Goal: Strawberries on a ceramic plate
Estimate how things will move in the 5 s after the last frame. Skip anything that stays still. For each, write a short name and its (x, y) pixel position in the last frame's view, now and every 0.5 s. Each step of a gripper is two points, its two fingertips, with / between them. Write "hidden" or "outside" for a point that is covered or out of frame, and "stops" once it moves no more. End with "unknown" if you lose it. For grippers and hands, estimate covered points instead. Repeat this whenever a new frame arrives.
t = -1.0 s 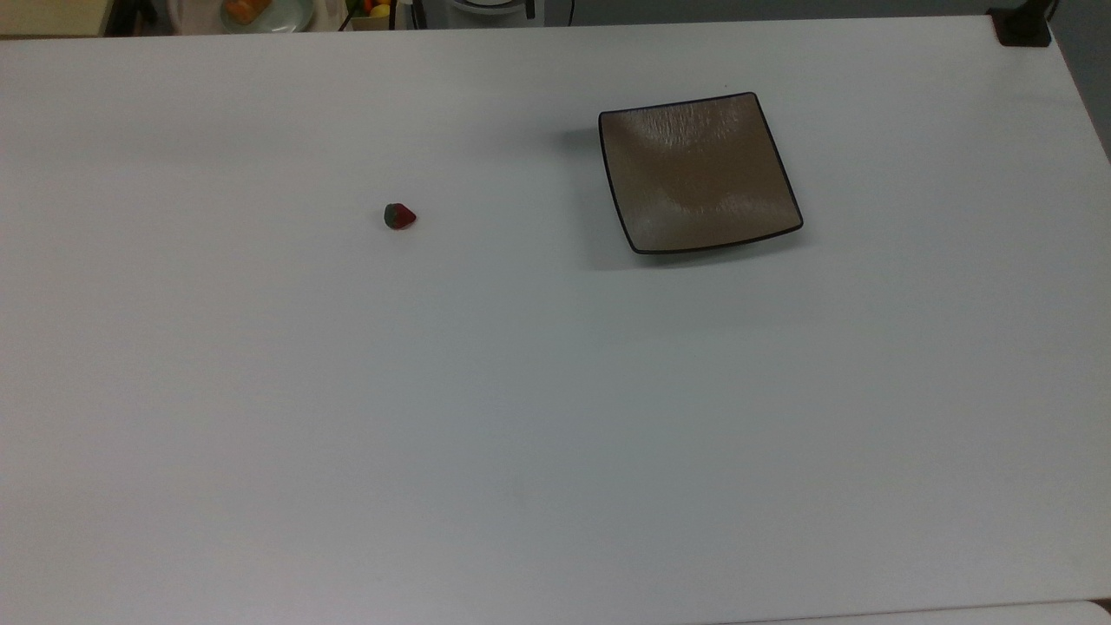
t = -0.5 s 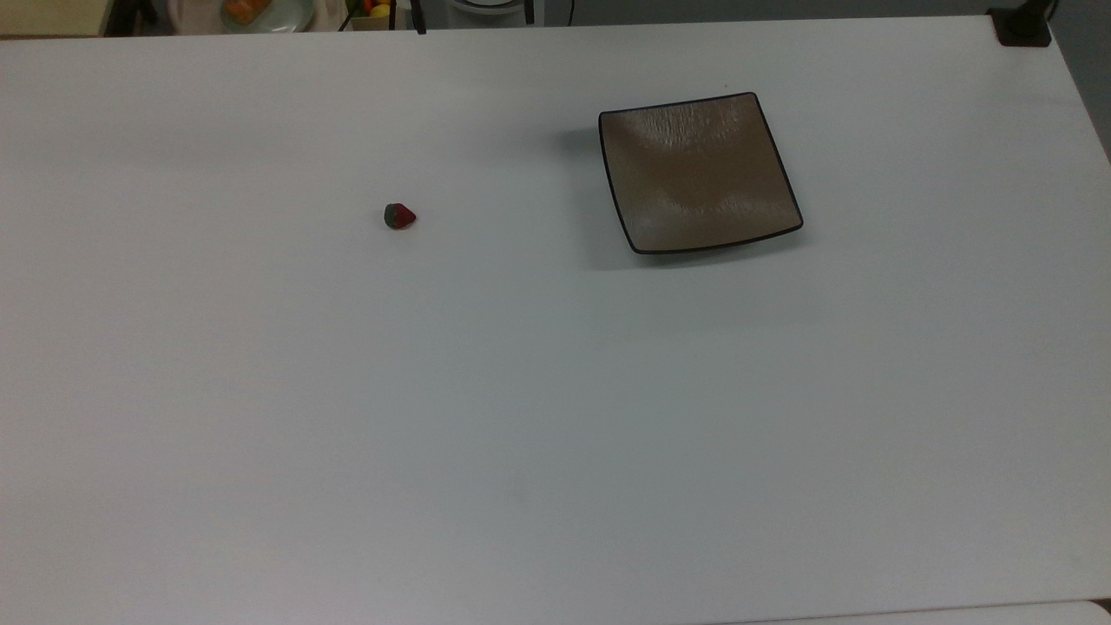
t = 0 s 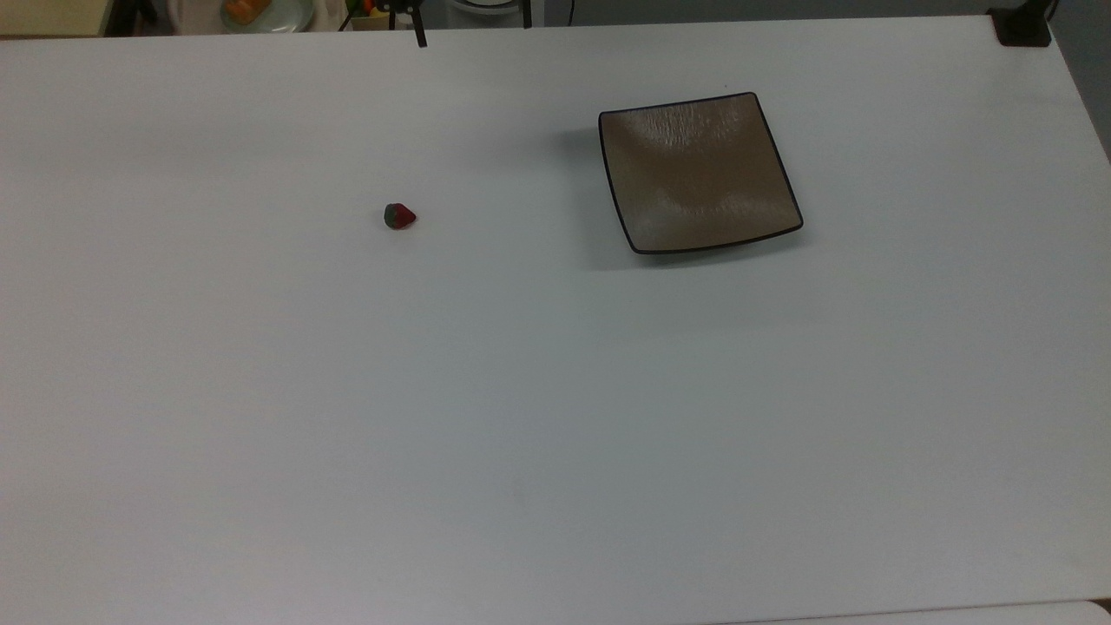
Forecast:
red strawberry: (399, 215) (399, 215) (399, 215) (399, 215) (399, 215) (399, 215) (399, 215) (396, 202) (389, 138) (427, 66) (549, 39)
gripper: (425, 40)/(519, 23) (397, 87)/(476, 49) (361, 114)/(436, 76) (343, 180)/(412, 143) (358, 214)/(420, 175) (369, 243)/(426, 204) (386, 237)/(414, 219) (388, 233)/(409, 218) (371, 154)/(395, 139) (400, 66)/(425, 49) (542, 40)/(569, 27)

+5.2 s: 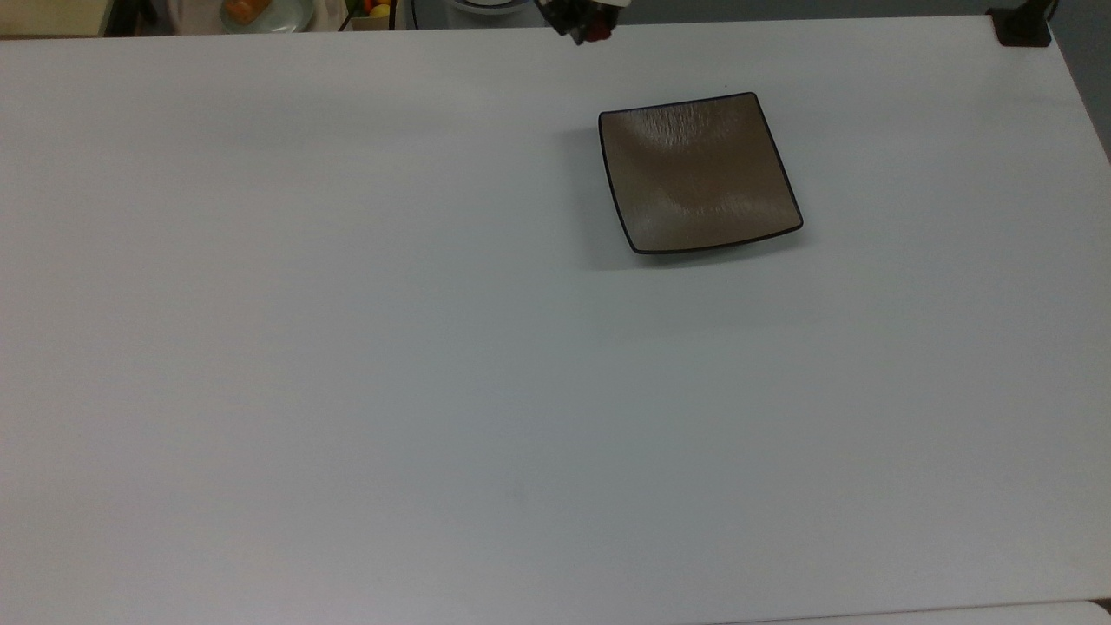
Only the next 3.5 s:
red strawberry: (594, 30) (662, 101) (690, 161) (700, 174) (701, 182) stops
gripper: (579, 43)/(606, 30) (652, 113)/(679, 104) (682, 174)/(708, 169) (693, 185)/(719, 179) (693, 195)/(721, 188) (674, 194)/(743, 179) (623, 141)/(705, 132) (480, 58)/(574, 63)

